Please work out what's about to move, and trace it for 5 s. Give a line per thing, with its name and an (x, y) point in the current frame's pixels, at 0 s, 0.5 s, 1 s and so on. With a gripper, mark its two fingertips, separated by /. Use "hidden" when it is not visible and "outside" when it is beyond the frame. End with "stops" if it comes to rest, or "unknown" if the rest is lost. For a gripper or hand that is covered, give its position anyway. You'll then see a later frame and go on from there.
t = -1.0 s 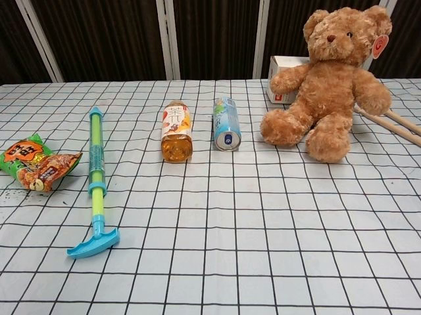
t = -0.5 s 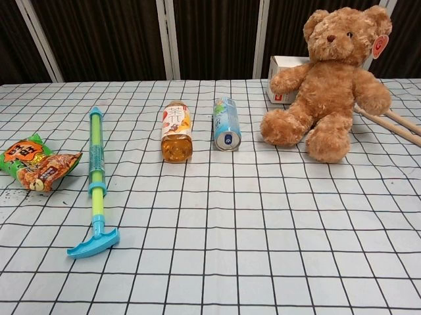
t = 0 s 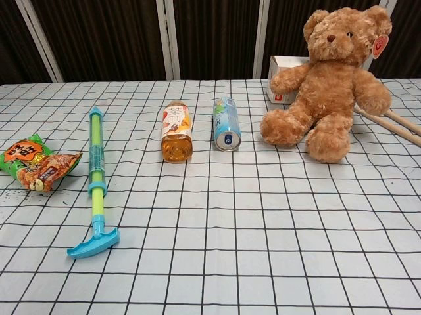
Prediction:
brown teddy bear: (330, 87) (330, 87) (330, 87) (330, 87) (328, 86) (327, 86) (323, 85) (321, 84) (323, 85) (329, 86) (328, 87)
black gripper with orange tips: outside outside (377, 110)/(374, 89) (371, 104)/(370, 87) (361, 103)/(364, 89) (362, 103)/(364, 89) (357, 102)/(360, 88) (356, 100)/(359, 87) (358, 102)/(360, 88) (359, 108)/(362, 94) (359, 109)/(361, 95)

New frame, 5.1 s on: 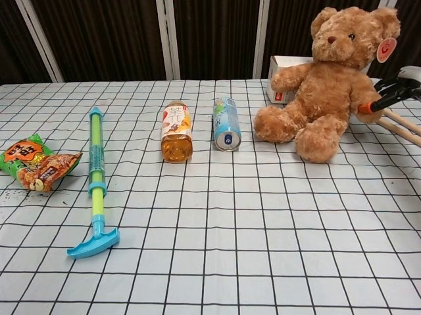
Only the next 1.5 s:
black gripper with orange tips: (359, 109)/(361, 94) (352, 110)/(355, 94) (368, 112)/(366, 84) outside

